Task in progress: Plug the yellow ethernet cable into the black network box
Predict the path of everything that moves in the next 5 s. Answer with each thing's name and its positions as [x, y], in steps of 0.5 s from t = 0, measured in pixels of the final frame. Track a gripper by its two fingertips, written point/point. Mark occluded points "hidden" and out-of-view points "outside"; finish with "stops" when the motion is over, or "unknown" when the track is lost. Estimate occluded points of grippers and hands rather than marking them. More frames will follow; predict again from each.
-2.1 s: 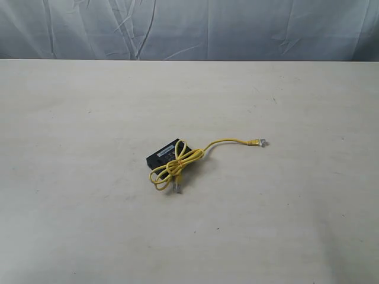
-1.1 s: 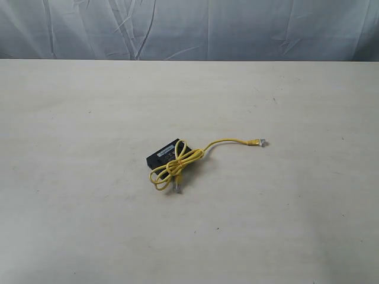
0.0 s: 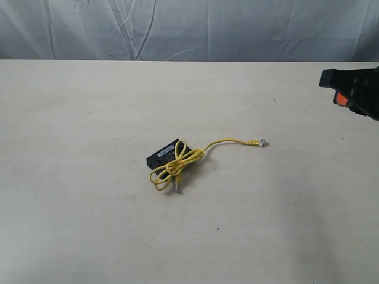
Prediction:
yellow ethernet cable: [188, 161] [188, 161] [188, 161] [189, 161] [190, 160] [191, 160] [191, 161] [211, 162] [281, 158] [296, 172] [294, 181]
robot's right gripper: [336, 98]/[336, 98] [271, 136]/[271, 136] [212, 155]/[212, 155] [188, 147]/[207, 158] [201, 157]/[201, 158] [195, 143]/[200, 145] [189, 153]/[204, 161] [193, 143]/[195, 143] [286, 143]/[288, 141] [273, 166]/[274, 163] [263, 165]/[271, 144]

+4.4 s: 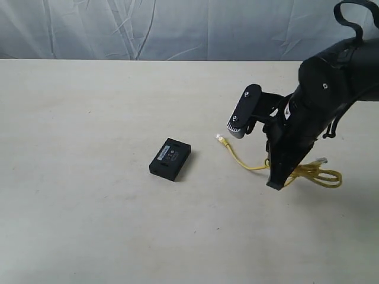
yellow ethernet cable: [296, 170] [294, 179] [292, 188] [291, 190] [291, 190] [302, 189] [304, 184] [304, 179] stops
robot's right gripper: [274, 160]/[274, 158] [270, 179]/[277, 154] [243, 140]/[254, 135] [225, 162]/[243, 155] [226, 170]/[243, 164] [242, 170]/[244, 170] [260, 160]/[261, 159] [249, 164]/[250, 163] [250, 169]/[251, 168] stops

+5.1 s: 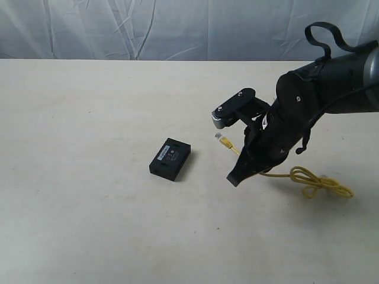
yellow ethernet cable: [305, 177] [299, 177] [286, 182] [275, 185] [273, 181] [272, 178] [270, 181] [269, 182] [271, 180] [270, 179] [269, 176]
robot's left gripper: outside [10, 103]/[10, 103] [105, 132]/[105, 133] [135, 135]/[135, 135] [152, 151]/[152, 151] [153, 154]/[153, 154] [159, 154]/[159, 154] stops
robot's right gripper: [249, 169]/[250, 168] [245, 165]/[246, 164] [232, 190]/[233, 188] [225, 192]/[226, 190] [221, 187]/[222, 185] [223, 187]/[224, 185] [220, 191]/[220, 189] [218, 192]/[219, 190] [219, 188]/[220, 186] [218, 187]/[219, 185] [218, 183]/[219, 181]

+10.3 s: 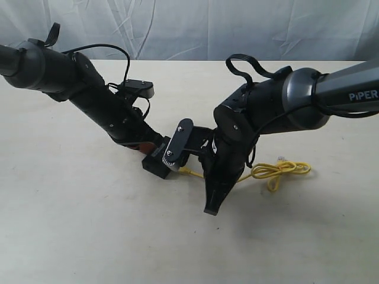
yellow ethernet cable: [264, 172] [264, 172] [263, 175] [260, 180] [258, 184] [255, 186] [257, 185] [259, 183] [259, 183] [264, 186] [264, 186]
black network box: [163, 157] [163, 157] [163, 157] [163, 157] [164, 158] [163, 155] [162, 156] [161, 158] [161, 158] [166, 163] [167, 164]
robot's right gripper: [214, 186]/[214, 184] [214, 186]/[214, 184] [214, 185]/[215, 184] [206, 191]/[207, 189] [204, 193]/[205, 192] [203, 193]/[203, 192] [203, 191]/[204, 189] [202, 189]/[203, 188] [202, 189]/[203, 188] [194, 187]/[200, 178] [189, 179]/[201, 163]

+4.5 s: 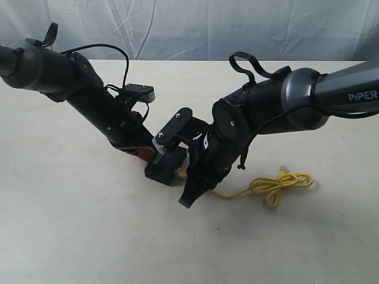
robot's left gripper: [156, 162]/[156, 162] [157, 163]/[158, 163] [133, 123]/[133, 124] [2, 61]/[2, 61] outside stops
robot's right gripper: [194, 187]/[200, 178] [189, 179]/[201, 163] [224, 150]/[225, 150] [325, 113]/[325, 113] outside outside outside outside outside outside outside

